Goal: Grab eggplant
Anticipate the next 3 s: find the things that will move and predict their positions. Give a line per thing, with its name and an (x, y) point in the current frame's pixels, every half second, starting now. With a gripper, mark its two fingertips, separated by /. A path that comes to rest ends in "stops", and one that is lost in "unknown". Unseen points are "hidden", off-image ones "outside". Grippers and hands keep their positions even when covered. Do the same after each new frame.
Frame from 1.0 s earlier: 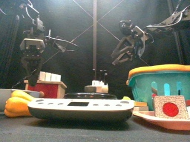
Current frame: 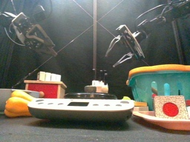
left gripper: (55, 45)/(56, 55) (48, 44)/(51, 54) (44, 43)/(47, 54) (43, 45)/(46, 55) (42, 44)/(46, 55) (41, 34)/(48, 46) (36, 39)/(42, 50)
right gripper: (106, 56)/(114, 66) (97, 73)/(110, 81) (90, 88)/(108, 94) (86, 99)/(105, 104) (85, 107)/(104, 111) (86, 109)/(103, 111) (89, 109)/(100, 111)

